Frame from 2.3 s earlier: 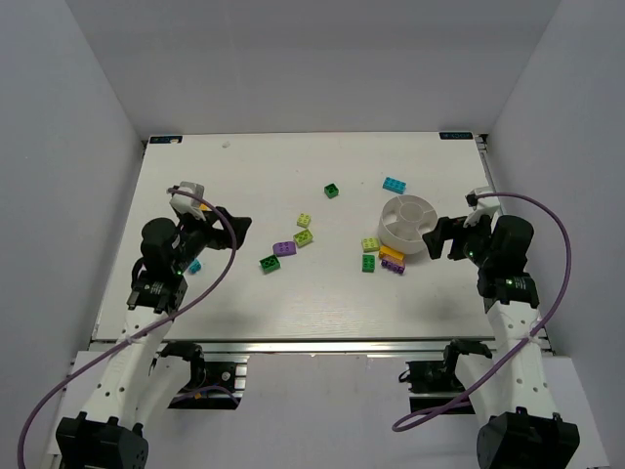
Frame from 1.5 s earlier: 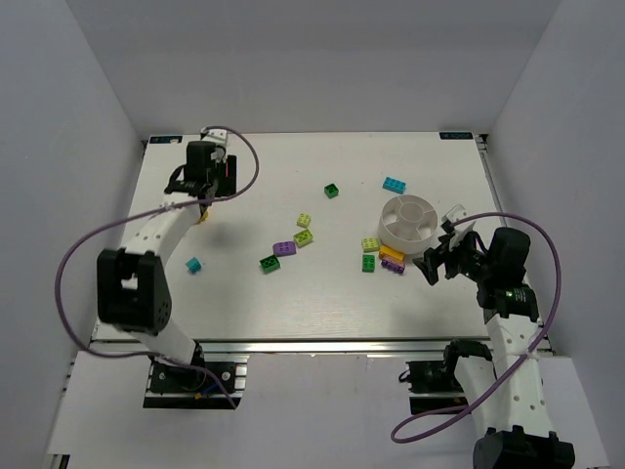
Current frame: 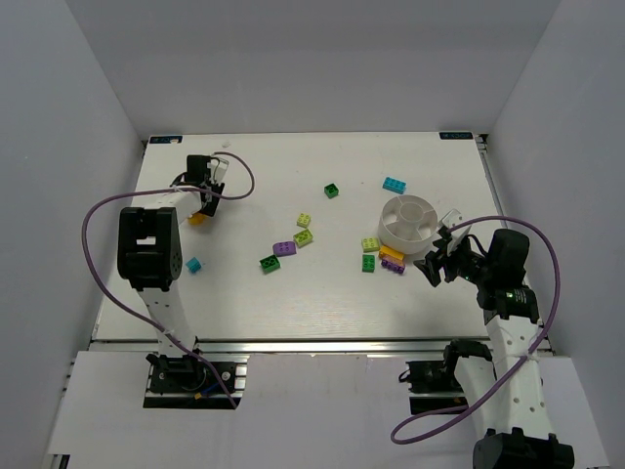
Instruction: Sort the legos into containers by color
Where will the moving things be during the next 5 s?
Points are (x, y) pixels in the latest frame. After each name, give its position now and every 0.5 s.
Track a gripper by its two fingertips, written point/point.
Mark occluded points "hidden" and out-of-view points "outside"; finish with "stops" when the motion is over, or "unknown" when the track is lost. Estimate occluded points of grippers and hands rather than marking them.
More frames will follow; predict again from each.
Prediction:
yellow rounded lego: (198, 215) (199, 219) (201, 224) (208, 224) (247, 214) (292, 204) (361, 196) (387, 185) (392, 197) (393, 203) (393, 205)
robot's left gripper: (193, 206)/(207, 211) (190, 210)/(211, 216) (190, 211)/(212, 216) (194, 218)/(215, 222) (204, 223)/(218, 225) (299, 188)/(308, 194) (369, 181)/(374, 189) (392, 177)/(394, 185) (400, 187)/(402, 195) stops
robot's right gripper: (414, 260)/(432, 243) (415, 260)/(433, 242) (415, 260)/(433, 242) (415, 260)/(434, 242) (415, 259)/(434, 241) (429, 244)/(429, 244) (446, 234)/(446, 234) stops

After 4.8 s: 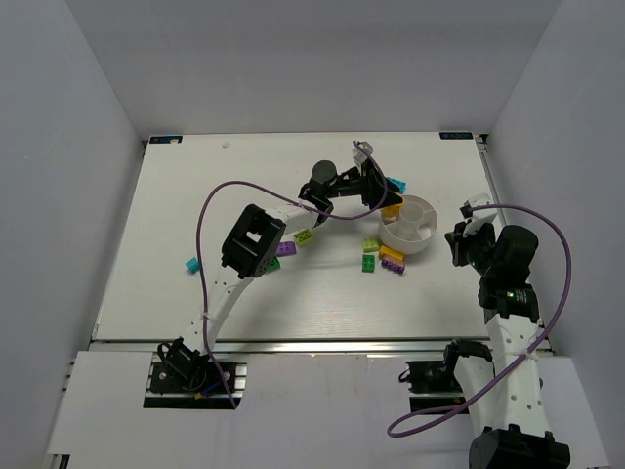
robot's left gripper: (400, 190)/(403, 200) (393, 196)/(397, 204) (392, 188)/(398, 198) (393, 188)/(399, 199) (396, 191)/(399, 198) (400, 186)/(402, 191) (380, 197)/(391, 210) (373, 193)/(389, 204) (385, 189)/(403, 200) (380, 198)/(401, 207) (384, 198)/(400, 205)

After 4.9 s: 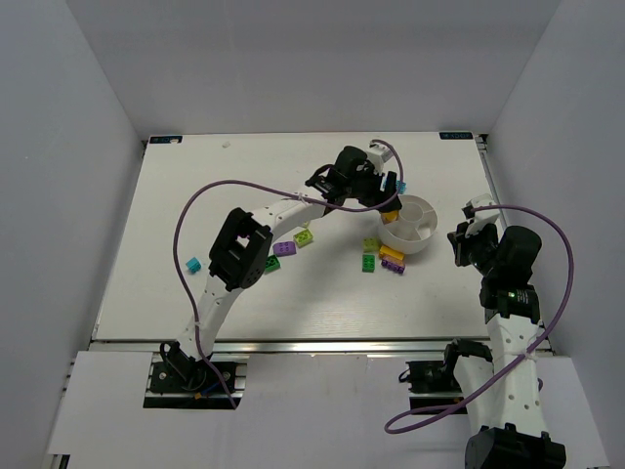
yellow rounded lego: (390, 209) (390, 209) (392, 208) (398, 203) (399, 188) (393, 193) (392, 199) (393, 202) (395, 201) (394, 201) (393, 206)
robot's left gripper: (383, 198)/(400, 205) (387, 199)/(399, 205) (392, 198)/(402, 205) (396, 194)/(405, 201) (398, 179)/(404, 186) (392, 188)/(397, 193) (392, 190)/(397, 195) (392, 194)/(397, 198) stops

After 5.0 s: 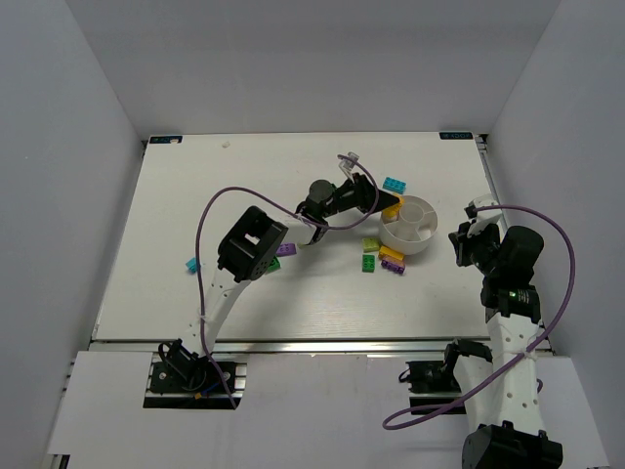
robot's left gripper: (393, 197)/(399, 199) (392, 197)/(399, 200) (391, 198)/(397, 200) (392, 198)/(397, 201) (394, 200)/(397, 202) (396, 196)/(397, 197) (397, 197)/(397, 197) (395, 199)/(395, 199) (378, 195)/(386, 205) (324, 176)/(346, 184) (275, 225)/(301, 237)
robot's right gripper: (451, 234)/(451, 234) (451, 234)/(451, 234) (452, 234)/(452, 234) (452, 233)/(452, 233) (452, 233)/(452, 233) (452, 233)/(452, 233) (452, 233)/(452, 233) (453, 233)/(453, 233) (427, 245)/(452, 231) (410, 191)/(431, 178) (389, 197)/(407, 185)

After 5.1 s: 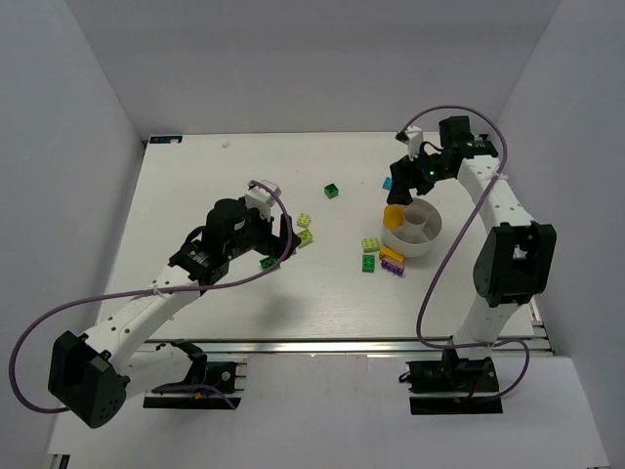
robot's left gripper: (274, 226)/(300, 239) (272, 231)/(298, 244) (272, 231)/(298, 244) (272, 230)/(298, 244) (272, 230)/(298, 243) (272, 230)/(298, 243) (271, 230)/(297, 243) (271, 229)/(297, 243) (284, 239)/(286, 240) (275, 233)/(299, 245) (275, 234)/(299, 246)
robot's right gripper: (388, 201)/(404, 188) (387, 213)/(400, 203) (389, 209)/(395, 204) (392, 193)/(402, 189) (393, 201)/(406, 199) (397, 198)/(410, 198) (397, 200)/(410, 201) (389, 203)/(415, 205) (377, 208)/(382, 202) (386, 277)/(394, 260) (393, 286)/(411, 267)

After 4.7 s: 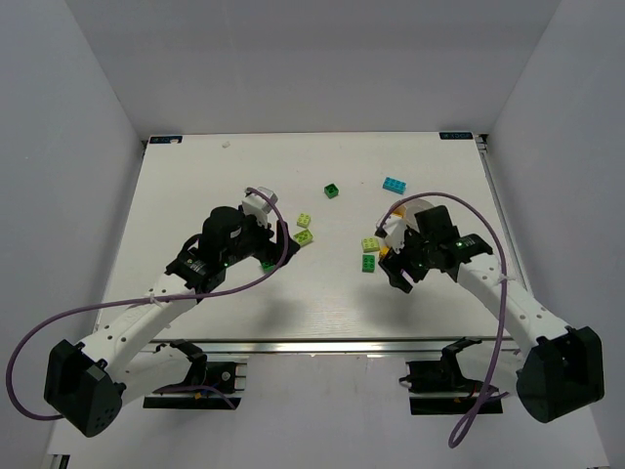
stacked yellow and purple legos: (392, 261) (392, 261) (391, 261) (386, 260) (374, 255) (363, 262) (357, 263) (350, 265) (348, 250) (337, 244) (332, 252)
robot's left gripper: (275, 233)/(299, 245) (275, 234)/(299, 246) (276, 234)/(299, 246) (277, 235)/(301, 247) (315, 248)/(332, 257) (336, 247)/(349, 249) (342, 257)/(354, 257) (348, 261)/(353, 261) (347, 254)/(352, 254) (327, 238)/(333, 245) (325, 248)/(329, 258)
robot's right gripper: (391, 283)/(405, 262) (393, 281)/(409, 266) (390, 274)/(401, 265) (392, 269)/(396, 266) (387, 267)/(390, 262) (374, 271)/(376, 265) (365, 271)/(365, 265) (365, 270)/(366, 263) (362, 283)/(370, 251) (351, 266)/(359, 240) (348, 274)/(345, 248)

